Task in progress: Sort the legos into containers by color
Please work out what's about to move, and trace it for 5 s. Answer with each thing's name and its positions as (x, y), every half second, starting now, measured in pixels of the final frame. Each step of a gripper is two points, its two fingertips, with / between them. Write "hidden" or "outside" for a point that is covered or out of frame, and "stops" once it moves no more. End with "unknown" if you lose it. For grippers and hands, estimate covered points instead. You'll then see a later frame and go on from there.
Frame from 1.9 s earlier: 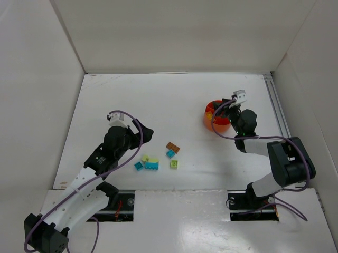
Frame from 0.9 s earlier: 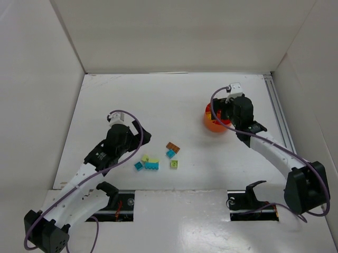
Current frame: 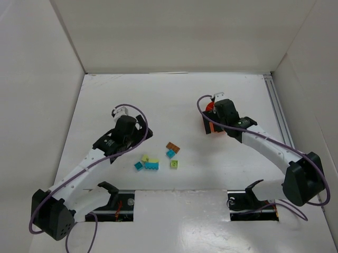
brown flat lego plate: (173, 147) (173, 147) (173, 147) hidden hidden hidden hidden (219, 100) (219, 103) (220, 107) (219, 109)
robot's left gripper: (135, 140)/(151, 132) (135, 139)/(151, 130) (130, 149)/(146, 138) (130, 154)/(145, 142) (130, 154)/(145, 143) (130, 154)/(145, 143) (131, 152)/(146, 141) (134, 145)/(150, 136) (136, 142)/(152, 133) stops
robot's right gripper: (207, 126)/(224, 122) (198, 135)/(214, 127) (172, 155)/(182, 140) (163, 146)/(174, 135) (168, 147)/(178, 138) (172, 146)/(176, 142) (187, 118)/(191, 115) (216, 101)/(220, 98) (215, 103)/(220, 100) (216, 109)/(223, 105) (222, 112)/(238, 105)

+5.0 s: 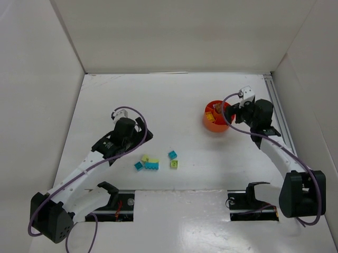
robot's left gripper: (135, 143)/(152, 134) (133, 144)/(149, 135) (131, 147)/(148, 138) (132, 153)/(147, 144) (133, 159)/(149, 149) (134, 159)/(148, 148) (133, 158)/(148, 147) (132, 158)/(147, 147) (134, 154)/(150, 145) (141, 146)/(157, 141) (143, 145)/(160, 142)
robot's right gripper: (222, 113)/(238, 106) (225, 126)/(243, 120) (221, 132)/(238, 125) (203, 141)/(218, 131) (179, 163)/(189, 149) (170, 164)/(185, 158) (169, 161)/(178, 158) (174, 163)/(180, 161) (196, 137)/(203, 136) (224, 116)/(231, 114) (220, 116)/(227, 114)

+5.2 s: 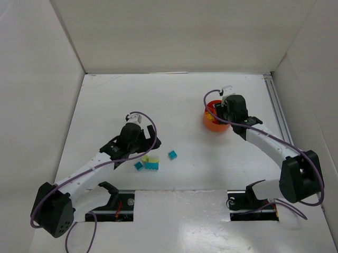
small teal lego brick: (173, 155) (173, 155) hidden hidden hidden hidden hidden hidden hidden (227, 105) hidden
robot's left gripper: (144, 146)/(160, 142) (156, 145)/(173, 145) (166, 153)/(181, 156) (166, 153)/(179, 155) (169, 154)/(177, 155) (186, 136)/(193, 138) (218, 112)/(225, 116) (220, 109)/(227, 109) (223, 110)/(230, 109) (223, 108)/(230, 107) (217, 111)/(234, 111)
robot's right gripper: (219, 115)/(227, 113) (220, 113)/(233, 110) (236, 120)/(250, 119) (237, 123)/(251, 121) (237, 124)/(252, 122) (247, 127)/(263, 128) (226, 129)/(240, 123) (224, 120)/(234, 113) (223, 116)/(230, 110) (222, 110)/(226, 108) (220, 110)/(223, 108)

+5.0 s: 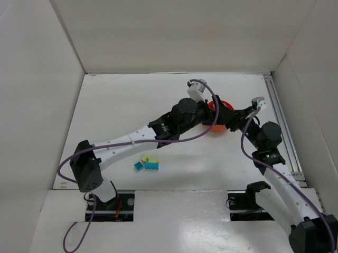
small teal lego brick: hidden (234, 99) hidden hidden hidden (228, 113) (228, 113) (228, 113) (228, 113) (228, 113) hidden
small pale lime lego brick: (145, 158) (145, 158) (145, 158) (145, 158) (145, 158) (145, 158) (145, 158) hidden hidden (174, 133) (180, 134)
robot's left gripper: (216, 111)/(233, 111) (158, 119)/(176, 115) (141, 137)/(158, 130) (141, 139)/(159, 132) (139, 144)/(157, 137) (137, 158)/(152, 151) (141, 158)/(150, 154) (147, 155)/(153, 152) (153, 145)/(159, 142) (174, 133)/(177, 133) (176, 133)/(179, 134)
robot's right gripper: (220, 110)/(223, 109) (235, 103)/(239, 103) (230, 112)/(234, 111) (229, 109)/(232, 108) (227, 108)/(234, 106) (229, 109)/(237, 107) (230, 114)/(238, 112) (232, 116)/(240, 114) (208, 131)/(213, 121) (182, 148)/(181, 130) (177, 139)/(176, 130)

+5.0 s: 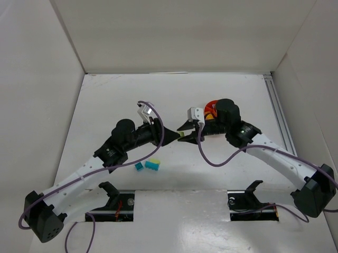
small pale lime lego brick: (181, 134) (187, 124) (205, 116) (221, 115) (224, 117) (225, 118) (225, 119) (225, 121) stops
long teal lego brick: (152, 166) (152, 166) (152, 166) (152, 166) (152, 166) (152, 166) (152, 166) (152, 166) (152, 166) (152, 166) (153, 174)
robot's left gripper: (176, 133)/(179, 134) (171, 131)/(182, 135) (155, 133)/(171, 130) (147, 140)/(164, 135) (145, 142)/(161, 136) (145, 143)/(162, 137) (146, 144)/(162, 139) (146, 144)/(163, 139) (147, 143)/(164, 139) (148, 154)/(166, 152) (150, 163)/(160, 162)
robot's right gripper: (177, 139)/(176, 130) (176, 137)/(175, 131) (204, 116)/(206, 112) (222, 117)/(225, 115) (224, 118)/(228, 116) (225, 119)/(228, 117) (225, 120)/(229, 117) (224, 121)/(229, 117) (222, 119)/(229, 115) (224, 118)/(233, 112) (225, 122)/(234, 116)

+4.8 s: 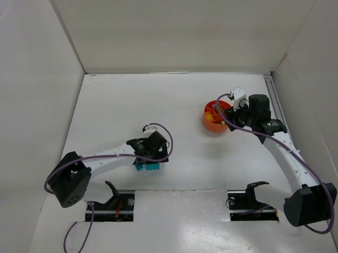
long lime lego brick: hidden (154, 166) hidden hidden hidden hidden hidden hidden hidden (219, 122) (220, 122)
long teal lego brick: (153, 167) (153, 181) (146, 180) stops
robot's left gripper: (147, 161)/(165, 159) (150, 163)/(159, 162) (156, 153)/(164, 152) (179, 134)/(184, 137) (183, 133)/(188, 136) (177, 129)/(190, 134) (152, 131)/(168, 127) (139, 149)/(155, 141) (137, 153)/(153, 144) (132, 160)/(148, 148) (132, 168)/(146, 157)
robot's right gripper: (225, 122)/(234, 116) (225, 122)/(235, 116) (213, 128)/(221, 119) (181, 143)/(184, 129) (179, 141)/(181, 128) (178, 138)/(179, 132) (216, 113)/(220, 111) (225, 117)/(229, 116) (224, 115)/(228, 114) (219, 117)/(228, 114) (225, 113)/(235, 110)

